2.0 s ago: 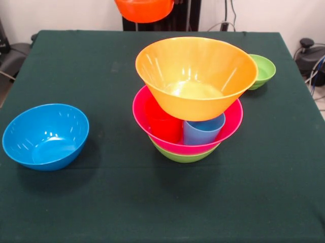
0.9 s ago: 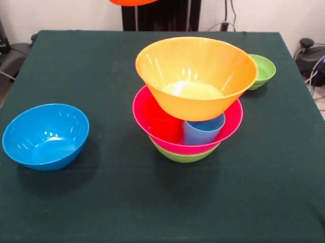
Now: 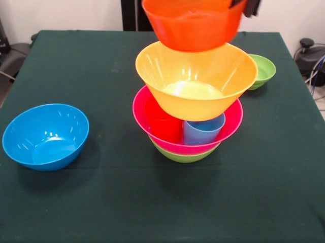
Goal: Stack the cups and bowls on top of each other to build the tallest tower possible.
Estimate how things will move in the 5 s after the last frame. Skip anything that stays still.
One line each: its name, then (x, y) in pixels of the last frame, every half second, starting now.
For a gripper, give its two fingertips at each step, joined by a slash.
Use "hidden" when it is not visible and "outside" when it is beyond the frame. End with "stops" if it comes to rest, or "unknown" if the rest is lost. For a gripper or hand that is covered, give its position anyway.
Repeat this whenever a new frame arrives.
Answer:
orange bowl: (194, 16) (218, 36) (219, 39) (214, 33) (214, 39) (208, 54) (198, 59) (188, 56) (185, 54) (181, 48) (180, 46)
gripper: (247, 12)/(247, 12) (273, 38)/(273, 38) (271, 43)/(271, 43) (264, 36)/(264, 36) (265, 39)/(265, 39) (256, 55)/(256, 55) (241, 61)/(241, 61) (230, 59)/(230, 59) (224, 57)/(224, 57) (220, 52)/(220, 52) (218, 51)/(218, 51)

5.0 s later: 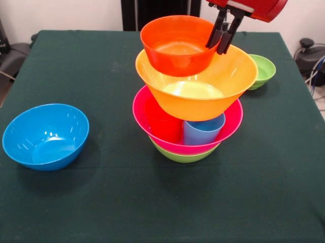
orange bowl: (180, 46) (180, 53) (183, 55) (190, 55) (193, 55) (190, 54) (190, 59) (192, 62) (197, 60) (200, 62) (199, 64)
gripper: (218, 51)/(218, 51) (219, 57)/(219, 57) (222, 59)/(222, 59) (229, 59)/(229, 59) (231, 58)/(231, 58) (227, 58)/(227, 58) (226, 63)/(226, 63) (227, 65)/(227, 65) (232, 63)/(232, 63) (236, 64)/(236, 64) (236, 66)/(236, 66)

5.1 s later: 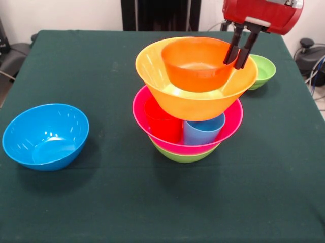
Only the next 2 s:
orange bowl: (199, 64) (196, 77) (201, 84) stops
gripper: (236, 66)/(236, 66) (238, 67)/(233, 66) (248, 71)/(223, 64) (245, 71)/(219, 64) (242, 70)/(216, 62)

